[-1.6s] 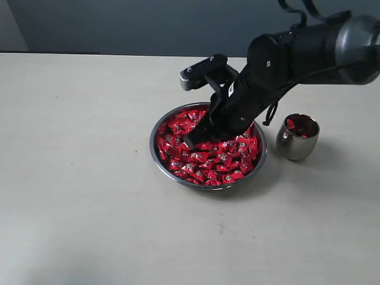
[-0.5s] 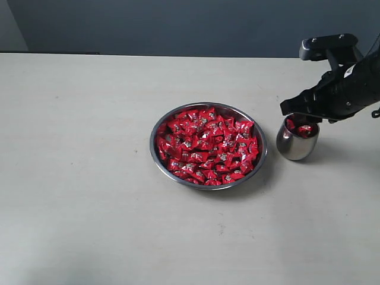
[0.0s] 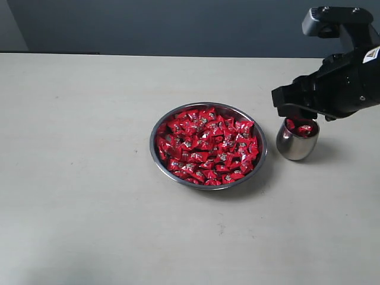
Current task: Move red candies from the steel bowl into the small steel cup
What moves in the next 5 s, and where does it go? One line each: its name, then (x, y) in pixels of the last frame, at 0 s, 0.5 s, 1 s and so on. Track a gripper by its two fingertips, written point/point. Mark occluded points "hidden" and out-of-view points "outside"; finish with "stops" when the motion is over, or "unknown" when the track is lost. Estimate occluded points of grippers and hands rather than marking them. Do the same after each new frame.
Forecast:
red wrapped candy: (170, 147) (170, 147) (170, 147) (170, 147) (170, 147) (170, 147) hidden (228, 110) (297, 122) (299, 126) (301, 131)
robot's right gripper: (277, 109)/(299, 107) (234, 118)/(255, 113) (215, 122)/(236, 117) (212, 132)/(232, 128) (193, 134)/(210, 128) (158, 152)/(174, 145) (166, 145)/(167, 145) (259, 99)/(259, 99) (303, 117)/(304, 117) (292, 114)/(311, 111) (231, 112)/(240, 109)

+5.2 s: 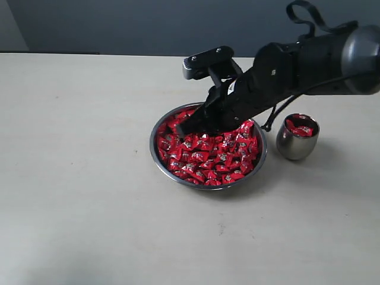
red wrapped candy: (204, 145) (204, 145) hidden (200, 147) (200, 147) hidden (202, 141) (294, 123) hidden hidden hidden
robot's right gripper: (197, 128)/(205, 124) (186, 147)/(203, 138) (195, 148)/(202, 143) (200, 143)/(200, 143) (194, 143)/(206, 136) (195, 153)/(204, 147) (202, 139)/(202, 139) (297, 121)/(297, 121) (301, 117)/(301, 117) (301, 121)/(301, 121) (292, 128)/(314, 121)

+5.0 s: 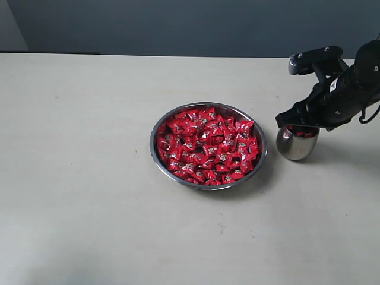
red wrapped candy: (189, 144) (189, 144) hidden hidden hidden hidden hidden hidden hidden (187, 137) (235, 108)
robot's right gripper: (292, 128)/(314, 121) (260, 110)/(283, 104) (186, 151)/(206, 143) (176, 151)/(195, 143) (186, 148)/(187, 147) (186, 146)/(187, 146) (187, 152)/(193, 150) (182, 145)/(195, 139) (181, 147)/(188, 143) (184, 138)/(184, 138) (253, 100)/(253, 100)

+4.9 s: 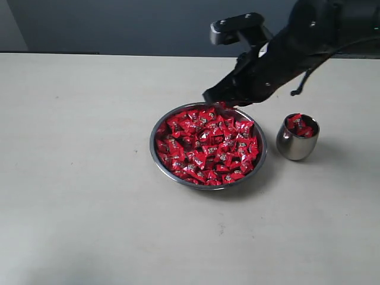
red wrapped candy: (224, 106) (279, 117) (301, 122) (302, 122) (302, 121) (303, 121) (303, 121) (303, 121) (303, 121) (303, 121) hidden
red wrapped candy: (199, 159) (199, 159) (199, 159) (199, 159) (199, 159) (199, 159) (199, 159) (197, 159) (198, 156) (213, 135) (283, 127)
robot's right gripper: (226, 103)/(227, 103) (303, 115)/(304, 115) (306, 109)/(306, 109) (306, 115)/(306, 115) (298, 123)/(317, 119) (250, 114)/(268, 110) (195, 131)/(212, 126) (192, 158)/(207, 150) (202, 160)/(202, 160) (214, 132)/(215, 132) (304, 118)/(304, 118)

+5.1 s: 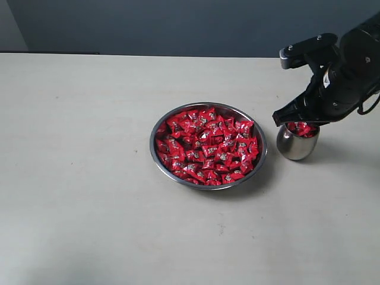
robot's right gripper: (308, 121)/(309, 121) (304, 120)/(305, 119) (303, 126)/(304, 126) (300, 129)/(309, 126) (298, 115)/(317, 109) (265, 100)/(285, 93) (332, 63)/(333, 63) outside outside outside outside

